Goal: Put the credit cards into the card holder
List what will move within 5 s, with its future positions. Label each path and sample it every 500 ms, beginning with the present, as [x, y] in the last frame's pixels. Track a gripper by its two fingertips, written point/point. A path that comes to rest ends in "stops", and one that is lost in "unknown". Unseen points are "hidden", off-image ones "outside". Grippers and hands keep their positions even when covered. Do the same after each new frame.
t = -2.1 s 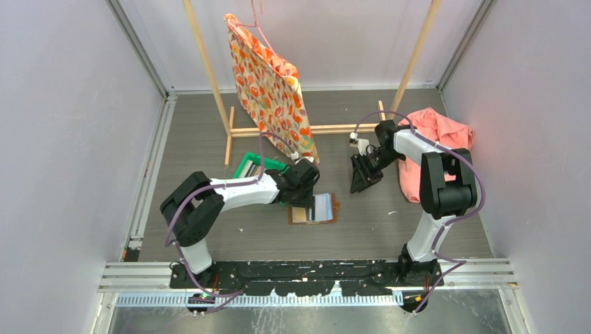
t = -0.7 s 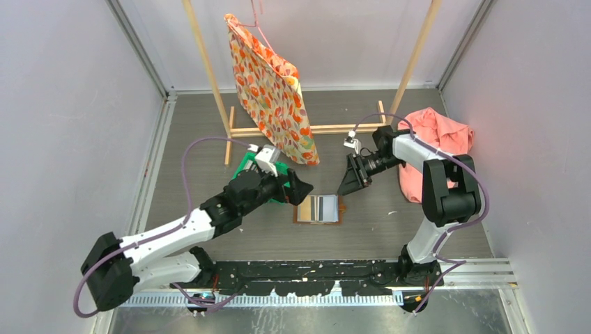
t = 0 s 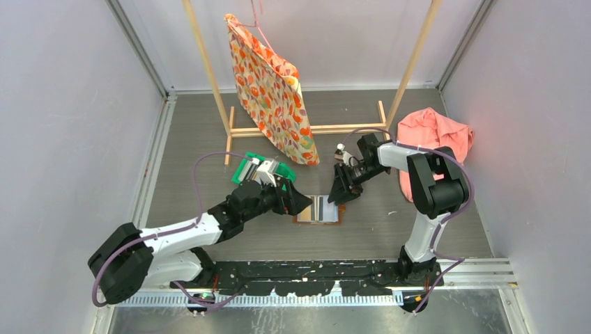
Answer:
robot's left gripper: [294, 196]/[311, 200] [299, 204]/[314, 206] [303, 208]/[315, 209] [304, 209]/[315, 209] [304, 209]/[315, 209] [311, 210]/[327, 212] [309, 208]/[328, 210] stops
robot's right gripper: [329, 201]/[335, 203] [330, 203]/[337, 205] [329, 202]/[335, 204] [326, 199]/[332, 202] [325, 197]/[329, 200] [322, 194]/[326, 198] [321, 192]/[324, 196] [319, 194]/[322, 197] stops

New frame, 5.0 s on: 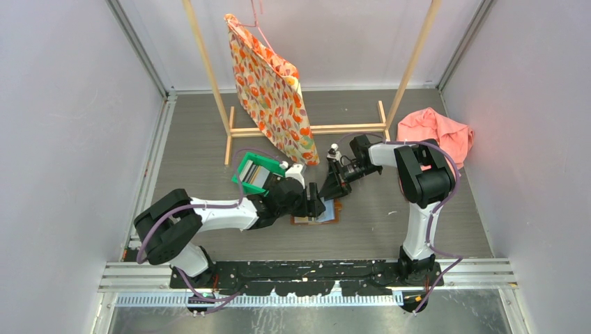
robot's left gripper: [308, 207]/[325, 208] [308, 207]/[324, 208] [307, 208]/[318, 208] [301, 209]/[314, 210] [299, 211]/[312, 211] [300, 211]/[313, 211] [303, 211]/[317, 212] [304, 211]/[320, 212] [304, 210]/[320, 210] [305, 211]/[315, 210] [305, 211]/[314, 210]
robot's right gripper: [319, 196]/[321, 199] [318, 198]/[320, 201] [318, 198]/[320, 201] [318, 201]/[321, 204] [319, 204]/[323, 206] [318, 206]/[322, 209] [316, 205]/[319, 208] [312, 204]/[315, 207] [311, 206]/[314, 209] [312, 205]/[315, 208] [317, 200]/[319, 203]

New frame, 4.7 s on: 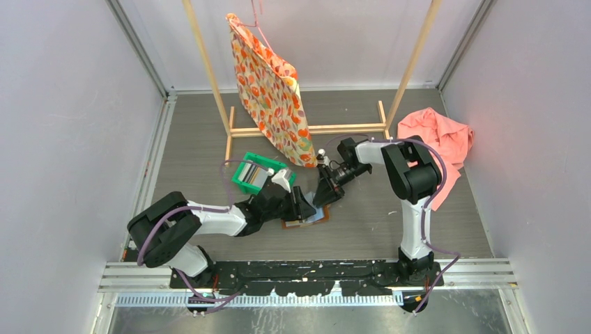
robot's left gripper: [305, 211]/[314, 210] [305, 211]/[313, 210] [306, 210]/[312, 208] [306, 210]/[312, 208] [306, 210]/[312, 208] [303, 211]/[314, 207] [286, 213]/[298, 210] [263, 191]/[286, 193] [252, 170]/[271, 173] [252, 168]/[264, 174] [252, 172]/[261, 178]
robot's right gripper: [314, 203]/[317, 205] [323, 202]/[326, 202] [315, 210]/[321, 202] [311, 190]/[315, 190] [312, 195]/[317, 194] [307, 203]/[315, 200] [305, 205]/[314, 202] [324, 196]/[330, 193] [329, 188]/[332, 184] [328, 191]/[331, 187] [328, 192]/[331, 189]

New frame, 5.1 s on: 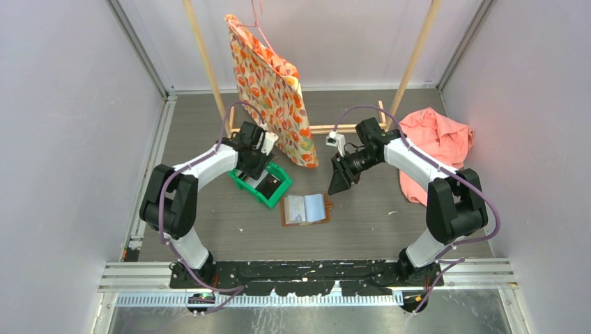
robot's left gripper: [252, 172]/[260, 177] [255, 171]/[256, 172] [251, 168]/[259, 174] [249, 169]/[258, 177] [249, 169]/[250, 170] [253, 172]/[258, 176] [250, 170]/[260, 176] [255, 175]/[264, 180] [260, 181]/[268, 184] [270, 183]/[275, 185] [282, 183]/[285, 184]

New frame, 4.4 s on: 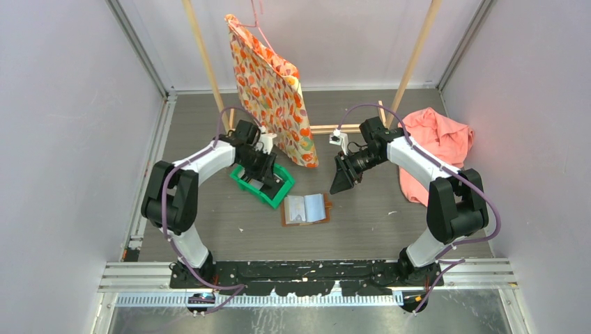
grey card with black stripe: [258, 182] [260, 183] [262, 183] [262, 184] [262, 184] [264, 184] [264, 184] [264, 182] [265, 179] [265, 177] [278, 180]
robot's left gripper: [268, 183]/[274, 185] [281, 183]/[284, 184] [279, 185]/[284, 185] [280, 188]/[286, 188] [283, 190]/[287, 189] [280, 189]/[283, 189] [278, 187]/[280, 187] [278, 186]/[280, 186] [275, 184]/[276, 183] [267, 177]/[268, 177] [267, 167]/[268, 167]

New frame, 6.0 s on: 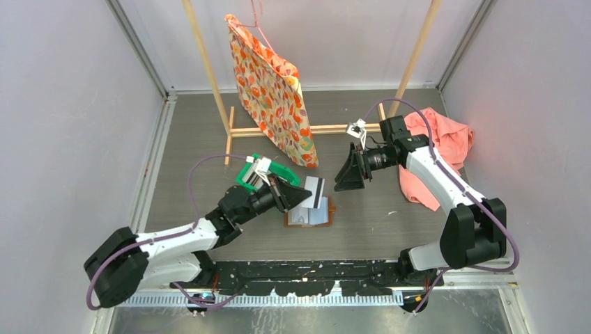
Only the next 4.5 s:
grey card with black stripe: [313, 192] [325, 195] [328, 191] [327, 195] [322, 197] [316, 200] [313, 205] [312, 208] [310, 211] [305, 211]
robot's left gripper: [310, 192]/[311, 192] [324, 195]/[324, 196] [326, 190]/[326, 190] [300, 192]/[309, 193] [294, 213]/[298, 214] [292, 215]/[296, 215] stops
robot's right gripper: [334, 188]/[334, 180] [333, 184]/[333, 179] [332, 182]/[332, 181] [332, 184]/[332, 184] [328, 185]/[329, 185] [323, 192]/[323, 192] [321, 198]/[321, 198] [318, 201]/[318, 201] [317, 205]/[318, 205] [309, 204]/[310, 204]

